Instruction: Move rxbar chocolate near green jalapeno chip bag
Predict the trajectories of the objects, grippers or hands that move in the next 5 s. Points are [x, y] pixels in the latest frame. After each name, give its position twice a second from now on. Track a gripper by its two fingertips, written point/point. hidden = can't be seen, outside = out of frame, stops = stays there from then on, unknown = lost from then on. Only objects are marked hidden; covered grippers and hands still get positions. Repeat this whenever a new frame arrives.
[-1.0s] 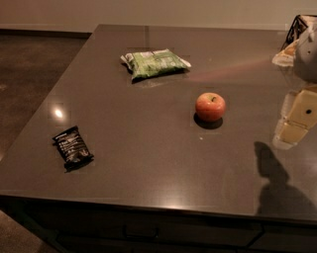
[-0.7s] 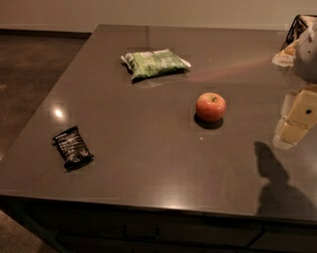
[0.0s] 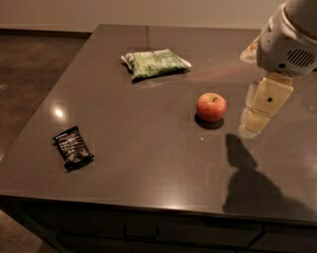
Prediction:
robot gripper with beige fingers: [246, 135]/[241, 59] [194, 133]/[195, 60] [142, 137]/[151, 65] [109, 154]/[124, 84] [76, 170]/[97, 102] [68, 171]/[89, 107] [68, 173]/[88, 111] [68, 176]/[89, 114] [68, 178]/[88, 116] [72, 172]/[85, 127] [74, 165]/[82, 138]

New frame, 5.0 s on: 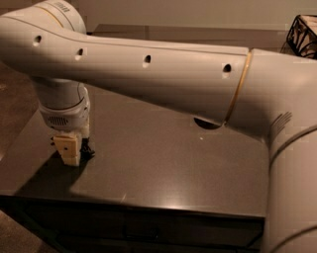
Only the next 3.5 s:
black chocolate RXBAR: [73, 147] [83, 128] [97, 109] [120, 89] [143, 72] [151, 69] [158, 69] [159, 78]
robot gripper with beige fingers: [74, 165]/[82, 138] [86, 141]/[93, 121] [100, 123]/[105, 104] [122, 102]/[127, 86] [146, 83]/[150, 70] [153, 80]/[157, 66] [160, 80]/[163, 67] [158, 83]/[165, 66]

